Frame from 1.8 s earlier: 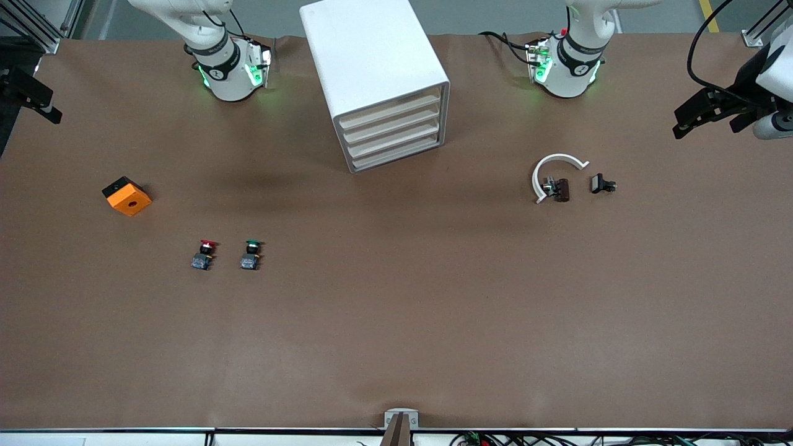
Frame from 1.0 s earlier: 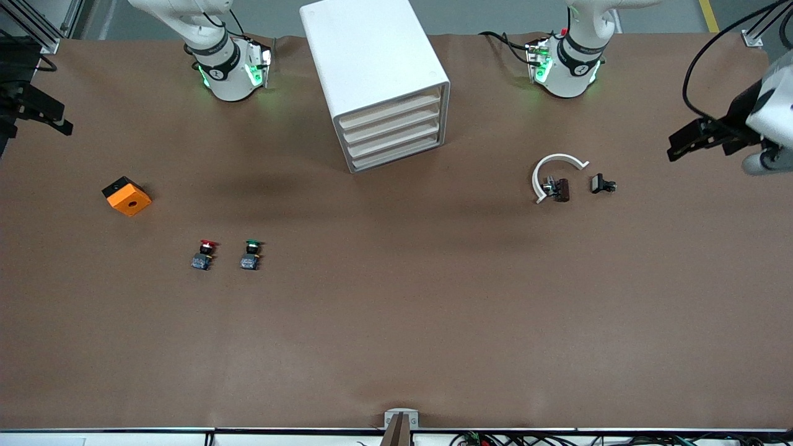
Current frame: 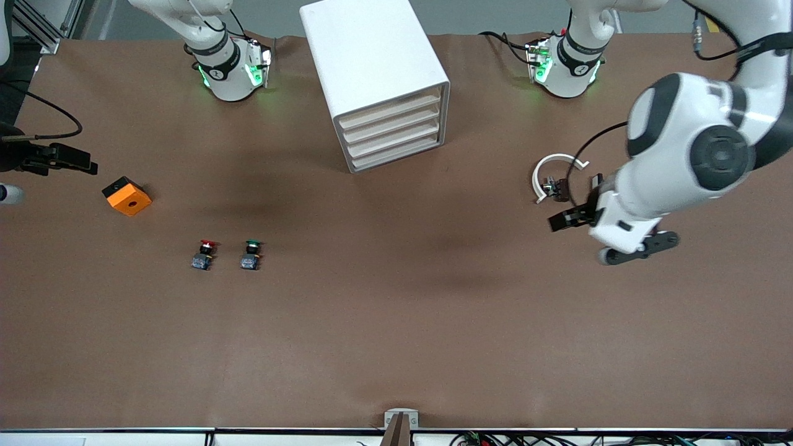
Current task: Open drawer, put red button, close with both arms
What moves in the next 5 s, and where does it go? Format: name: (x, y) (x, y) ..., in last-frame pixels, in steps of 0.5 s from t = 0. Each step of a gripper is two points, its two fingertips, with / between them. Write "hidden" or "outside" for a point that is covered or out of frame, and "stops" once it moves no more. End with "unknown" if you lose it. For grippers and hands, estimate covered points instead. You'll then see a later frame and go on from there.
robot's left gripper: (557, 226)/(597, 214) (479, 227)/(513, 208) (450, 219)/(477, 198) (440, 213)/(456, 183) (436, 199)/(444, 166) (443, 179)/(449, 147) (430, 173)/(434, 143) (417, 168)/(421, 140) (414, 167)/(417, 139) (409, 154)/(411, 129) (402, 145)/(403, 123)
robot's right gripper: (50, 171)/(95, 170) (68, 192)/(110, 196) (109, 217)/(144, 226) (147, 244)/(179, 252) (167, 259)/(196, 267) (183, 259)/(211, 268) (186, 258)/(214, 268) (196, 260)/(209, 264) (195, 261)/(207, 265) (189, 260)/(202, 265) (183, 257)/(196, 261)

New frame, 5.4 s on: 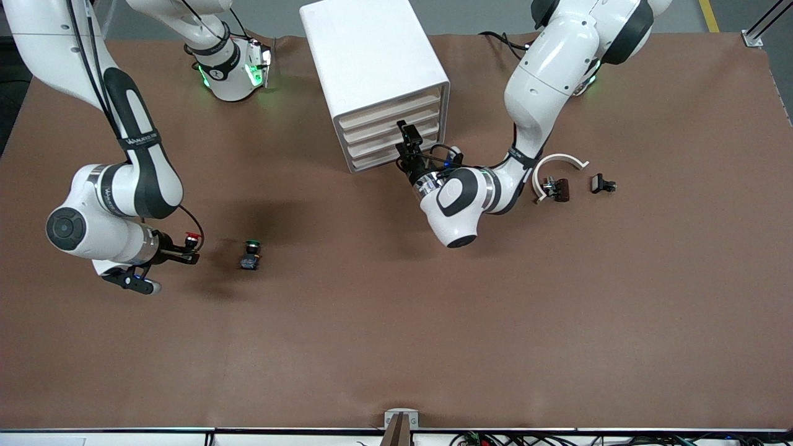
red push button: (190, 248) (179, 239) (168, 229) (176, 223) (220, 215) (259, 200) (298, 185) (338, 169) (377, 160) (407, 161) (422, 165)
white cabinet drawer: (379, 92) (379, 92) (379, 92) (385, 106) (393, 125) (397, 136) (400, 147) (403, 154) stops
robot's left gripper: (397, 142)/(398, 121) (391, 128)/(392, 114) (391, 125)/(391, 122) (399, 138)/(399, 136) (407, 156)/(407, 153) (411, 176)/(411, 173) (415, 190)/(415, 185) (418, 216)/(416, 189) (441, 231)/(437, 196) (495, 244)/(503, 203) (567, 251)/(594, 218)
robot's right gripper: (181, 253)/(195, 257) (168, 243)/(182, 249) (160, 233)/(174, 239) (166, 226)/(179, 234) (209, 214)/(222, 225) (251, 201)/(262, 214) (291, 184)/(300, 198) (325, 167)/(333, 182) (363, 155)/(369, 171) (396, 158)/(400, 173) (411, 162)/(414, 176)

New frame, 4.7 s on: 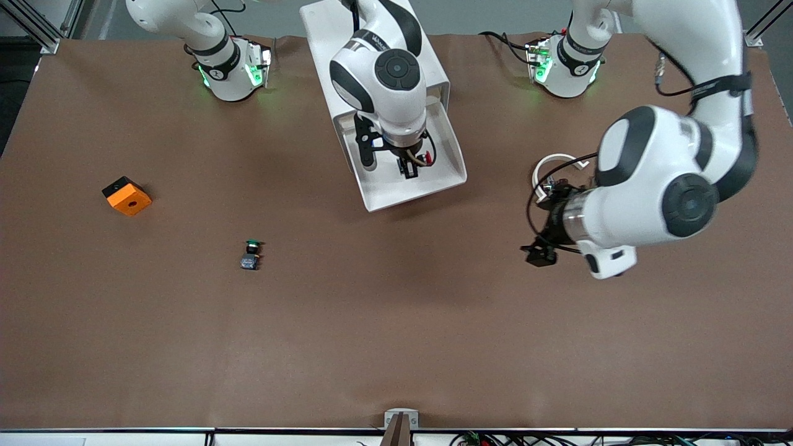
red push button: (418, 162) (425, 166) (432, 168) stops
robot's left gripper: (525, 249)/(540, 209) (576, 251)/(609, 222) (622, 242)/(661, 218) (653, 222)/(696, 203) (664, 216)/(708, 205) (657, 216)/(701, 207) (649, 216)/(693, 207) (638, 211)/(683, 204) (561, 224)/(604, 224) (485, 240)/(524, 246) (436, 229)/(472, 231)
robot's right gripper: (405, 159)/(408, 174) (413, 165)/(416, 179) (421, 165)/(423, 179) (427, 162)/(429, 176) (427, 160)/(430, 182) (412, 159)/(422, 191) (359, 161)/(386, 188) (256, 177)/(295, 195) (137, 190)/(182, 196) (71, 185)/(119, 184) (58, 180)/(107, 179)

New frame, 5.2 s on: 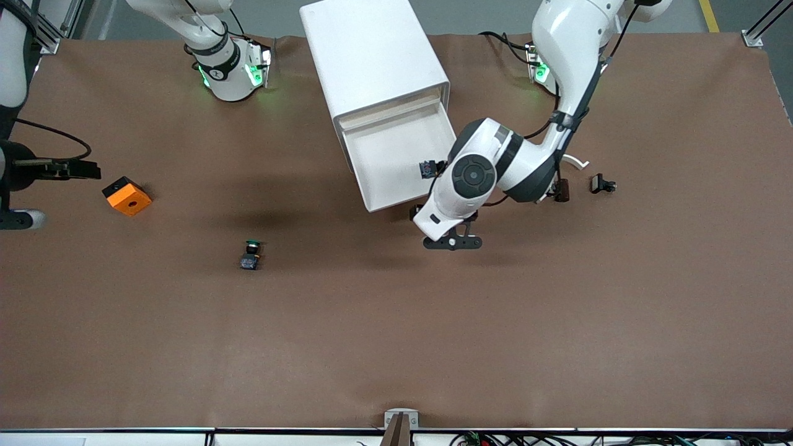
white cabinet drawer: (403, 154) (400, 148) (391, 121) (386, 110) (382, 100) (379, 92) stops
robot's left gripper: (421, 220)/(456, 220) (410, 198)/(442, 187) (396, 171)/(426, 159) (382, 151)/(412, 139) (380, 137)/(409, 127) (386, 153)/(416, 141) (435, 204)/(468, 189) (502, 234)/(538, 214) (580, 245)/(622, 229) (657, 219)/(708, 210) (679, 181)/(734, 174)
robot's right gripper: (47, 174)/(98, 173) (4, 139)/(59, 141) (4, 143)/(55, 142) (15, 138)/(70, 136) (12, 137)/(67, 136) (2, 134)/(56, 133) (11, 126)/(64, 125) (15, 125)/(67, 126) (14, 125)/(67, 125) (7, 127)/(63, 126) (6, 125)/(63, 125)

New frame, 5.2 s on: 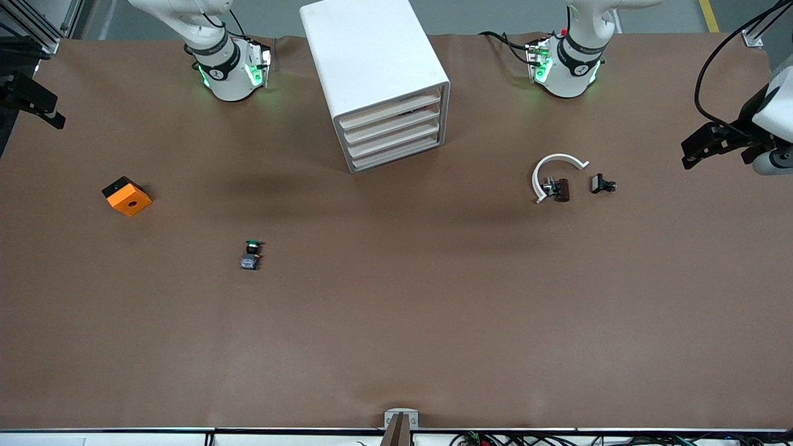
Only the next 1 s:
robot's left gripper: (686, 166)/(741, 160) (687, 151)/(742, 148) (676, 150)/(729, 148)

